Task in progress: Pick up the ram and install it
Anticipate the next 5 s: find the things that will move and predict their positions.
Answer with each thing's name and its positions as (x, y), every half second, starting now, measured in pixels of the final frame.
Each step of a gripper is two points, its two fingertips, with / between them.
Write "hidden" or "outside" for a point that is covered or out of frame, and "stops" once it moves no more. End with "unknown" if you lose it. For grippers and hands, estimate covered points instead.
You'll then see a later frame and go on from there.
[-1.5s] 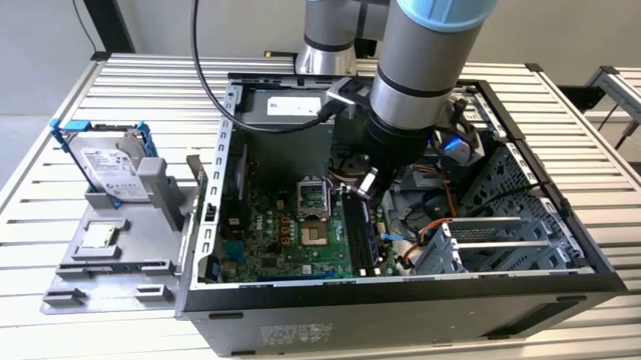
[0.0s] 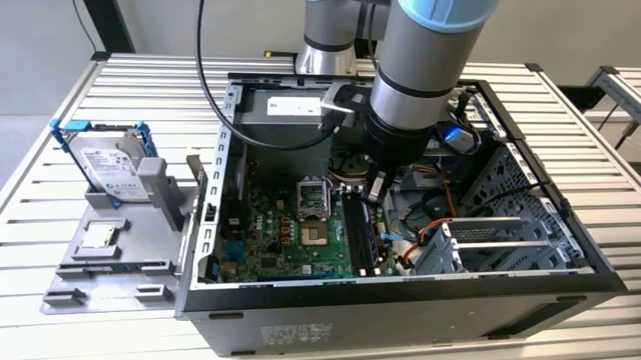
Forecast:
black robot gripper: (377, 208)/(378, 204) (377, 208)/(378, 204) (378, 208)/(378, 204) (379, 208)/(378, 204) (379, 208)/(378, 204) (380, 208)/(378, 204) (382, 211)/(380, 207) (385, 221)/(383, 217) (386, 230)/(384, 226) stops

